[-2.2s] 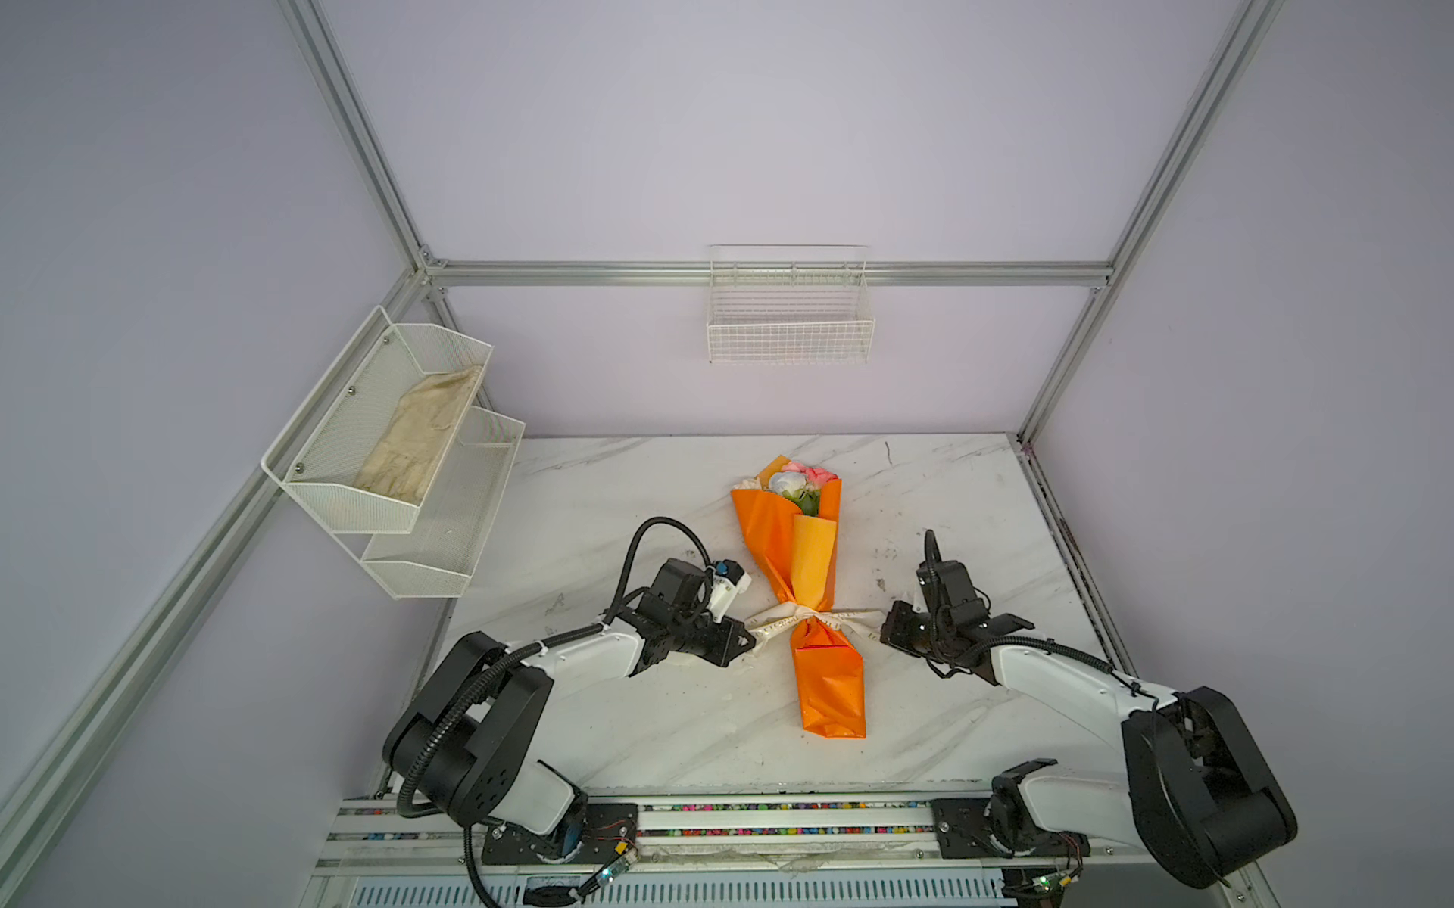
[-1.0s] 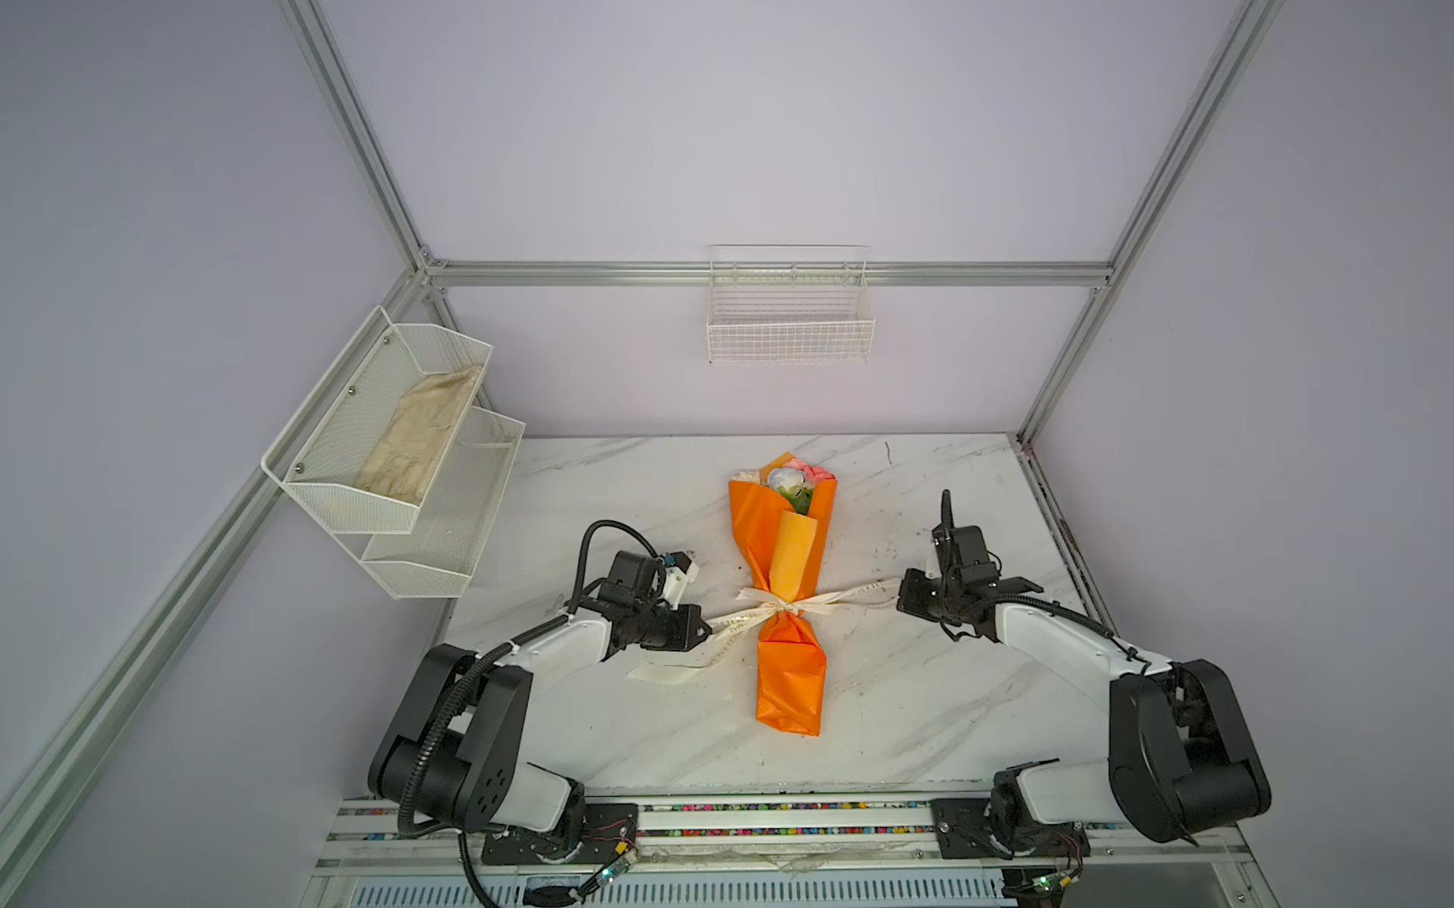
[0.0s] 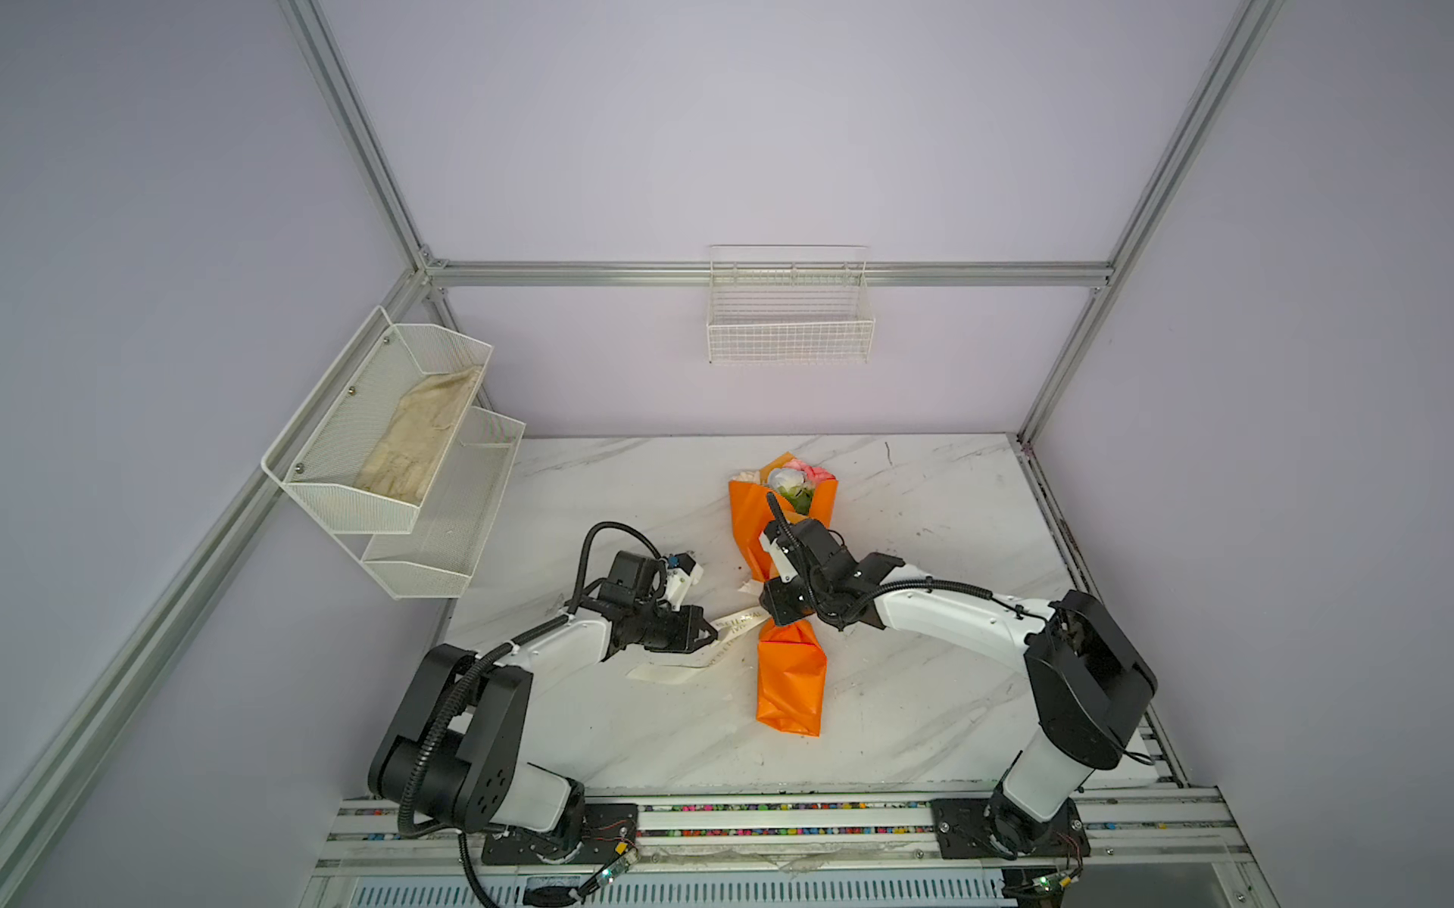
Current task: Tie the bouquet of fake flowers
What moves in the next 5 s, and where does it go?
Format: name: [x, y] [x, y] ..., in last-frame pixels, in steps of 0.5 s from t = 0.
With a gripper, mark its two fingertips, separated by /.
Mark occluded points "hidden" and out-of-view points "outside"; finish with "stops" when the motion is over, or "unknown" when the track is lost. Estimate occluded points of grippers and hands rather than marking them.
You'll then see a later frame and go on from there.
robot's left gripper: [716, 636]/[717, 636] [716, 636]/[717, 636] [717, 637]/[718, 637] [720, 631]/[720, 631] [720, 631]/[720, 631] [720, 631]/[721, 631] [720, 631]/[721, 631] [720, 632]/[721, 632] [707, 627]/[707, 627] [694, 631]/[695, 631] [683, 631]/[684, 631]
robot's right gripper: [760, 602]/[774, 597] [761, 599]/[772, 594] [774, 579]/[775, 579] [770, 644]/[777, 637] [881, 550]/[898, 555] [844, 587]/[859, 593] [837, 591]/[853, 594] [844, 582]/[845, 582] [860, 573]/[861, 573] stops

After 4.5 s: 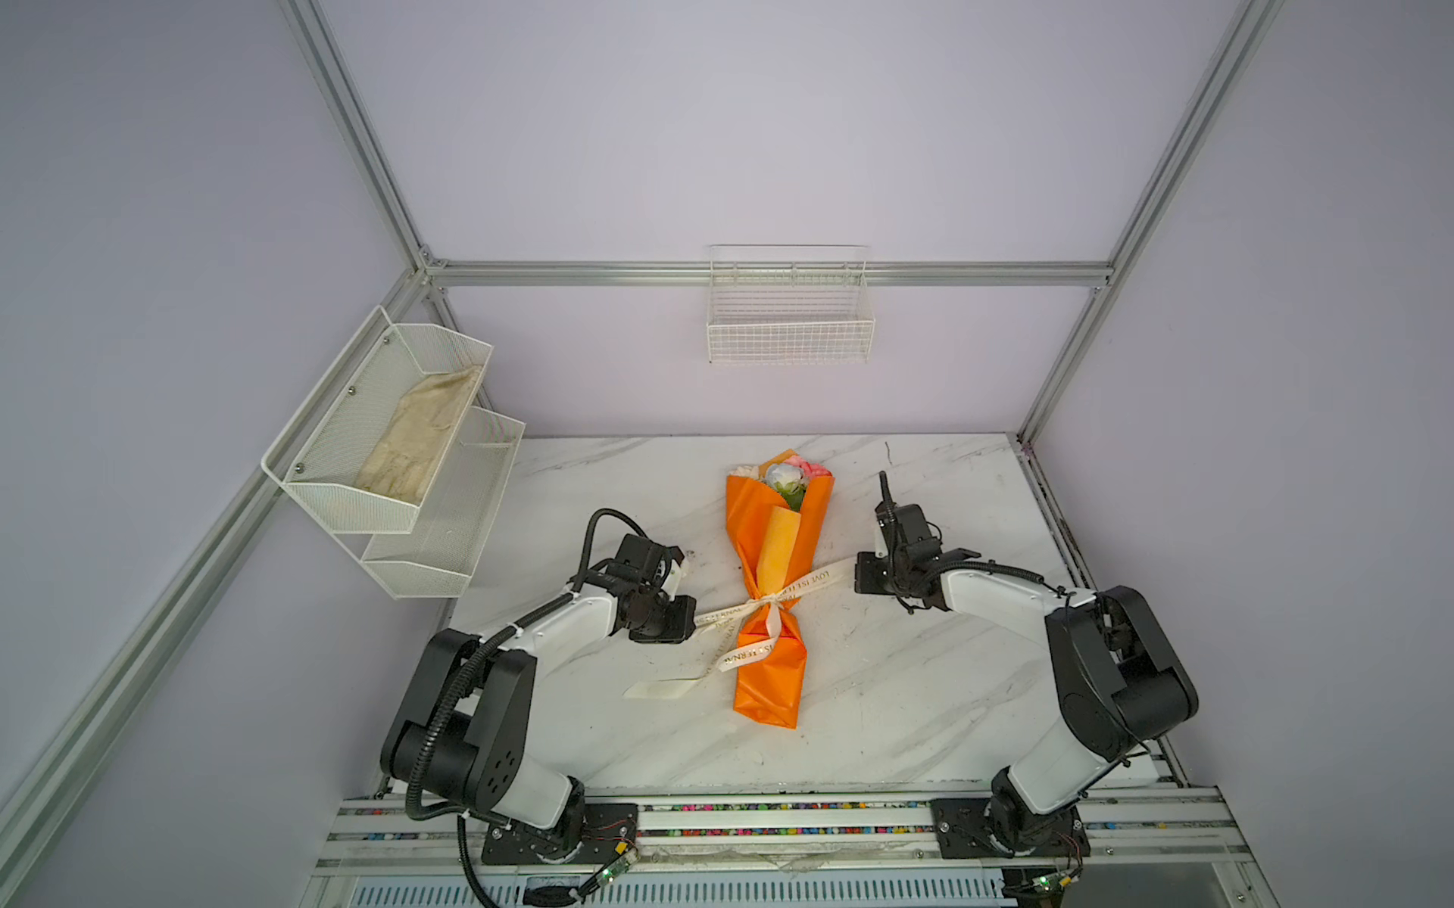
robot's left gripper: [694, 631]/[695, 631] [683, 631]/[684, 631] [681, 629]/[682, 629] [689, 635]/[690, 635] [696, 633]/[697, 633] [696, 632]/[697, 632] [694, 629]/[695, 629] [683, 620]/[684, 620] [683, 611]/[684, 611] [681, 593]/[682, 593] [692, 585]/[693, 586]
robot's right gripper: [863, 572]/[864, 572] [870, 573]/[871, 573] [884, 570]/[885, 570] [873, 572]/[887, 574] [821, 597]/[836, 608] [803, 592]/[815, 605] [816, 596]/[817, 597] [827, 594]/[828, 595] [840, 588]/[840, 588] [842, 577]/[843, 577] [853, 572]/[853, 572]

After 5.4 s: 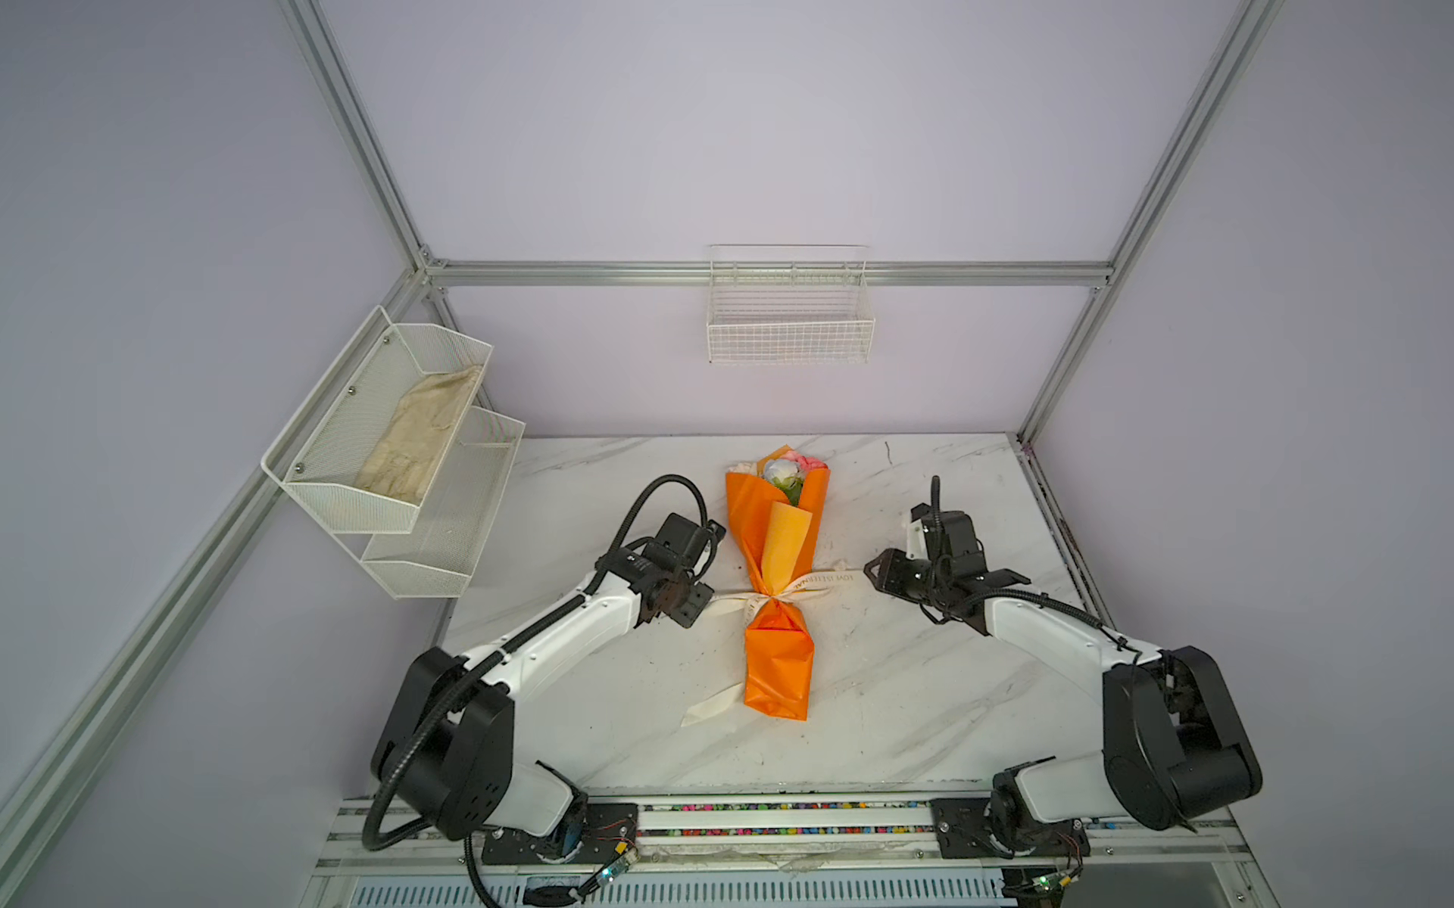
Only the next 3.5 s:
robot's left gripper: [671, 580]/[698, 601] [693, 563]/[730, 567] [705, 588]/[742, 582] [731, 605]/[756, 597] [756, 594]/[775, 586] [700, 556]/[746, 547] [572, 545]/[630, 542] [559, 565]/[614, 564]
robot's right gripper: [864, 569]/[879, 574] [837, 561]/[850, 568] [819, 572]/[832, 579] [799, 589]/[812, 596] [801, 588]/[814, 596] [905, 494]/[942, 514] [929, 525]/[983, 532] [917, 529]/[970, 526]

